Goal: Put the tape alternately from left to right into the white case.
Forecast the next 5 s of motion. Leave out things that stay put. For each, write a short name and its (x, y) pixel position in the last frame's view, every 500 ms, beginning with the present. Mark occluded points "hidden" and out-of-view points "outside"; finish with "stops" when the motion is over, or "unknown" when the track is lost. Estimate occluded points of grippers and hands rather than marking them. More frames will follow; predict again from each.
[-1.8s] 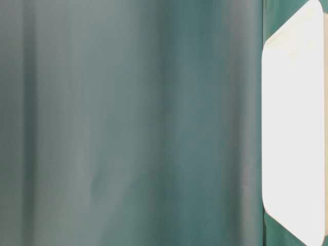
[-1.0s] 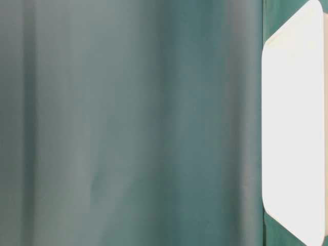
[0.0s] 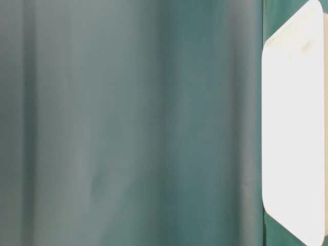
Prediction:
robot's right gripper: outside outside (204, 10) (242, 26) (245, 29) (273, 24) (289, 30) outside outside outside outside

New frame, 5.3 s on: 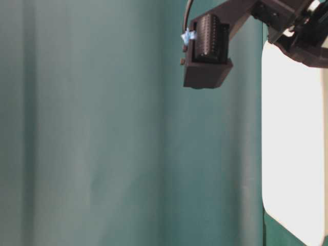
blue tape roll: hidden hidden (327, 76) (276, 108) (265, 151) (283, 171) (300, 174) (317, 174) stops
robot's right gripper: outside outside outside (251, 100) (259, 157) (273, 175) (285, 178) (286, 177) (259, 177) (235, 142) (226, 89)

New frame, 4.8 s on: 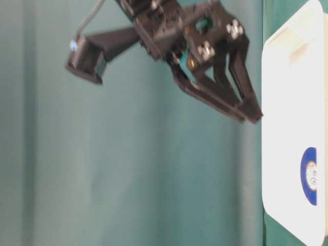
robot's left gripper: outside outside outside outside outside outside outside outside outside outside (319, 195)
robot's right gripper: (236, 110) (229, 64) (252, 41) (254, 40) (257, 40) (259, 39) (263, 37) stops

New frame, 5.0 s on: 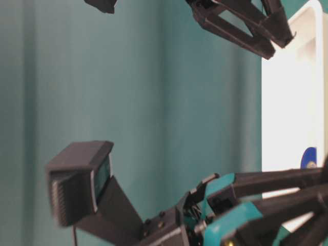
black tape roll: hidden (281, 151) (273, 146) (261, 136) (270, 133) (286, 132) (294, 131) stops
robot's left gripper: (321, 197) (274, 164) (240, 149) (239, 142) (249, 138) (251, 139) (249, 140) (242, 161) (249, 193) (276, 215) (280, 219)

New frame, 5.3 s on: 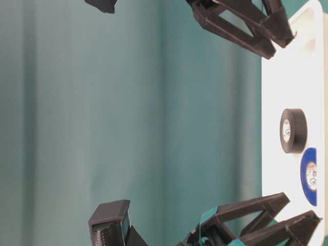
robot's left gripper: (280, 219) (280, 219) (280, 219) (280, 219) (281, 219) (283, 222) (283, 222) (284, 222) (285, 223) (286, 224) (289, 228)
robot's right gripper: (265, 35) (271, 30) (291, 2) outside outside outside outside outside outside outside outside

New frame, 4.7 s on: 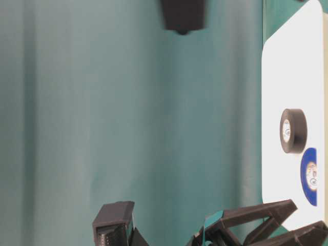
white tape roll: hidden hidden (314, 57) (291, 87) (283, 108) (292, 113) (299, 114) (308, 116) (316, 118) stops
robot's right gripper: outside outside (281, 63) (253, 87) (257, 104) (271, 107) (272, 107) (272, 107) (272, 109) (257, 104) (273, 93)

